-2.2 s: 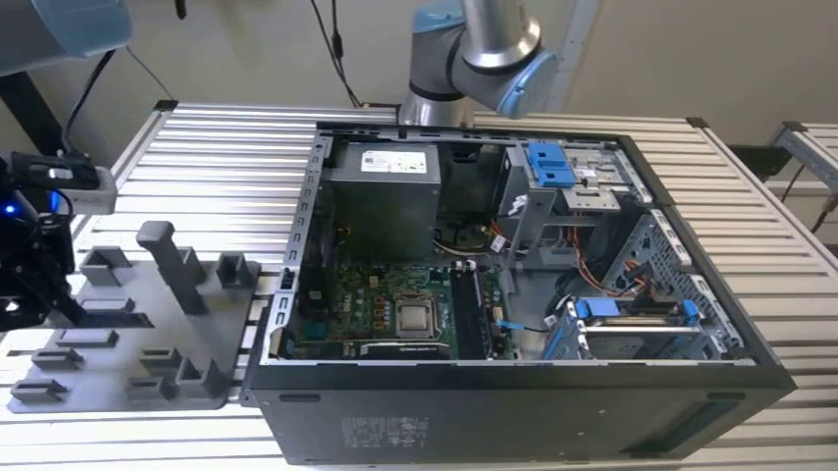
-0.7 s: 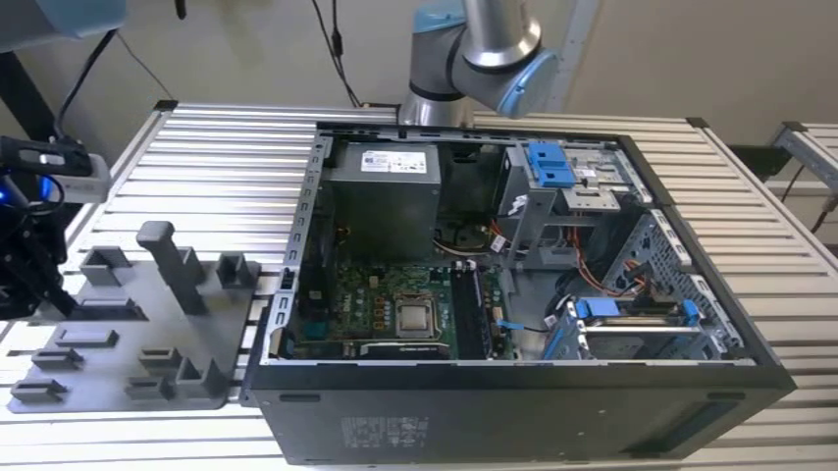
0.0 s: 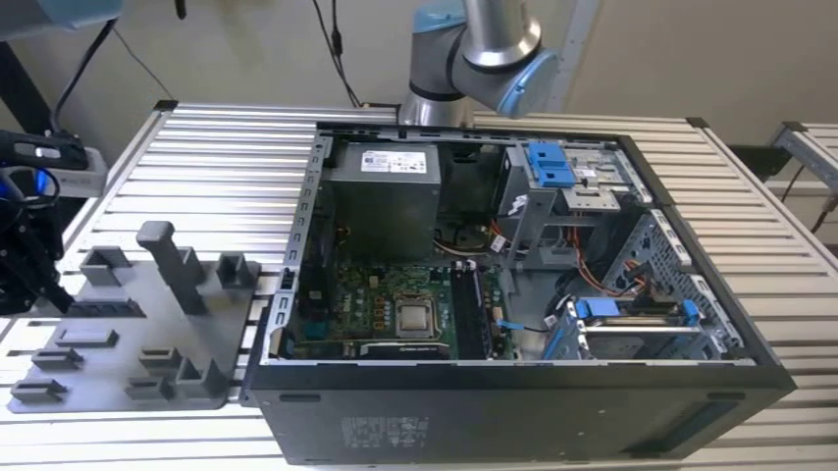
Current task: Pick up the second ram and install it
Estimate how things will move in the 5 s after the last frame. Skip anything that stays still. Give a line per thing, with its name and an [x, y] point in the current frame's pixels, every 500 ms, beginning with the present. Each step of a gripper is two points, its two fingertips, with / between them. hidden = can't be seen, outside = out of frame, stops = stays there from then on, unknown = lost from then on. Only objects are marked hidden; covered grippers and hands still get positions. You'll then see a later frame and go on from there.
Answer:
RAM stick: [68, 309] [65, 307] [62, 304] [58, 302] [54, 298] [49, 294] [44, 288] [38, 283] [34, 279] [30, 274] [25, 270]
gripper: [59, 317]/[57, 321] [57, 314]/[55, 318] [54, 312]/[52, 316] [51, 309]/[49, 313] [48, 306]/[46, 309] [44, 302]/[42, 306] [39, 297]/[37, 301] [34, 292]/[31, 296] [29, 287]/[26, 291] [24, 282]/[22, 286] [19, 277]/[17, 282]

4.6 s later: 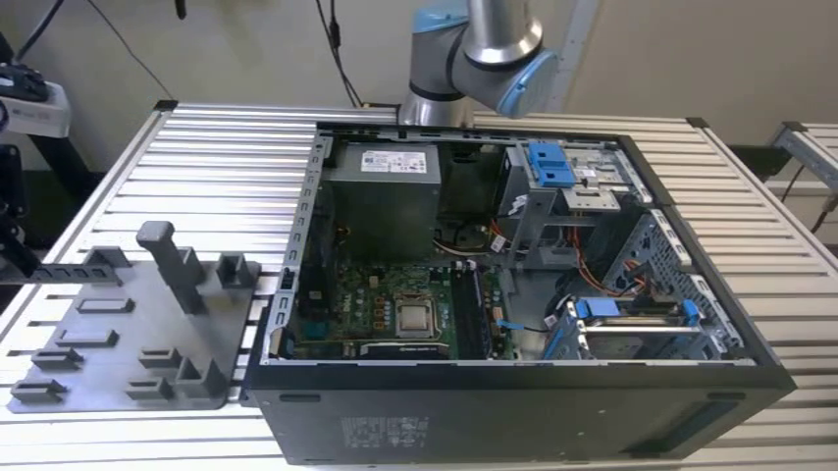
RAM stick: [29, 273] [24, 269] [18, 263] [12, 255] [5, 248] [1, 240] [1, 231] [1, 223] [0, 214] [0, 208] [0, 203]
gripper: [23, 281]/[21, 285] [19, 276]/[16, 281] [14, 272]/[11, 276] [7, 265]/[4, 269] outside outside outside outside outside outside outside

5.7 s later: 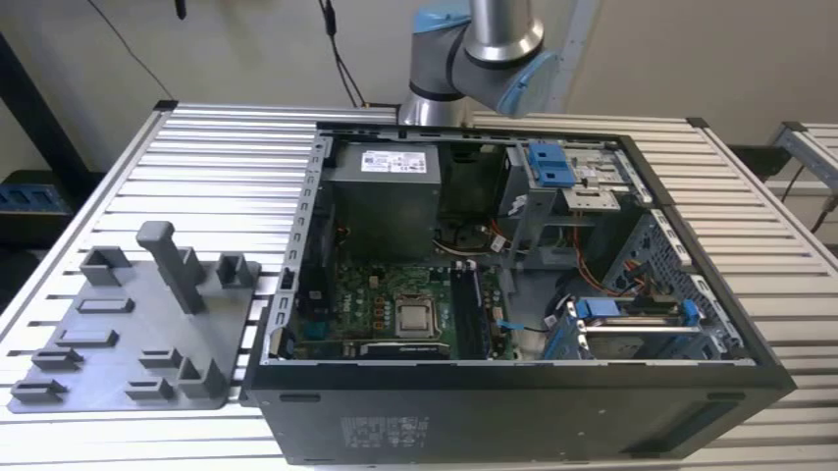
RAM stick: [0, 198] [0, 198] [0, 198] [0, 198] [0, 198] [8, 198] [17, 198] [27, 198] [36, 198] [49, 198] [62, 198]
gripper: outside outside outside outside outside outside outside [11, 204]/[8, 208] [24, 203]/[21, 207] [38, 203]/[35, 207] [52, 203]/[49, 207]

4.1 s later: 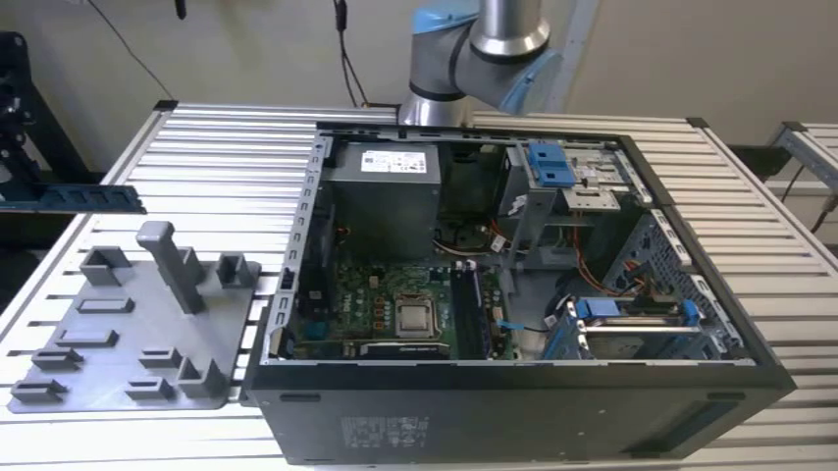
RAM stick: [38, 198] [52, 198] [65, 198] [79, 198] [93, 198] [108, 198] [123, 198] [138, 198] [155, 198] [171, 198] [188, 198]
gripper: [27, 203]/[24, 207] [40, 203]/[38, 207] [55, 203]/[52, 207] [69, 202]/[66, 207] [83, 202]/[81, 206] [98, 202]/[96, 206] [113, 202]/[111, 206] [128, 201]/[126, 205] [145, 201]/[143, 205] [162, 201]/[160, 205] [178, 200]/[177, 204]

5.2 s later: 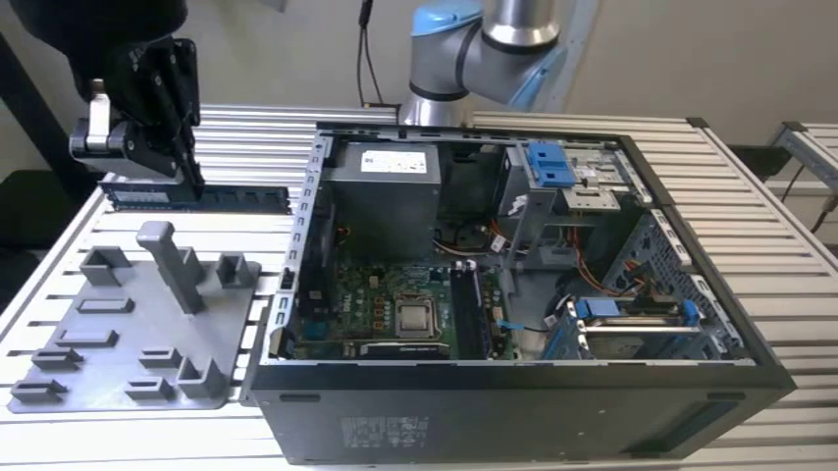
RAM stick: [195, 198] [210, 198] [226, 198] [241, 198] [258, 198] [274, 198] [291, 199] [306, 199] [322, 199] [337, 199] [352, 199]
gripper: [185, 200]/[183, 204] [200, 200]/[199, 204] [216, 200]/[215, 204] [233, 199]/[232, 203] [249, 199]/[248, 203] [265, 199]/[264, 203] [280, 199]/[279, 202] [295, 198]/[295, 202] [311, 198]/[311, 202] [327, 198]/[327, 201] [343, 197]/[343, 201]

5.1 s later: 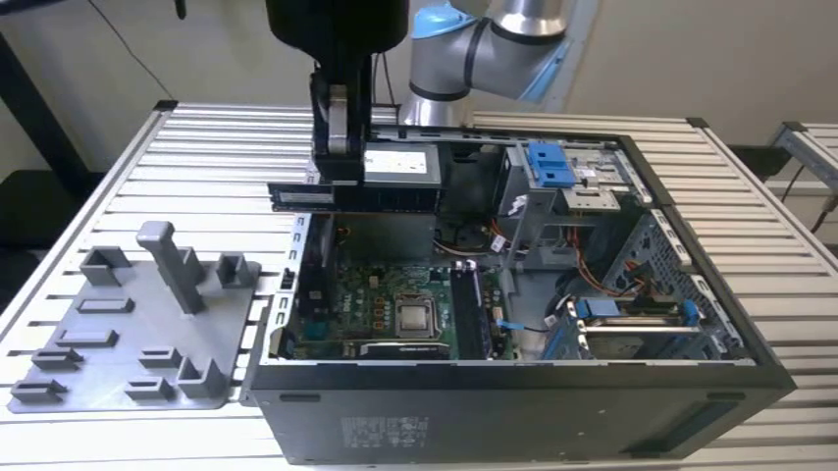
RAM stick: [355, 199] [370, 199] [386, 199] [400, 199] [413, 199] [429, 199] [448, 199] [469, 199] [490, 199] [509, 199] [528, 199]
gripper: [346, 197]/[346, 201] [362, 197]/[362, 201] [377, 197]/[377, 201] [392, 196]/[392, 200] [406, 196]/[407, 200] [421, 196]/[422, 200] [439, 196]/[440, 199] [459, 195]/[460, 199] [480, 195]/[481, 199] [500, 195]/[501, 198] [519, 194]/[521, 198]

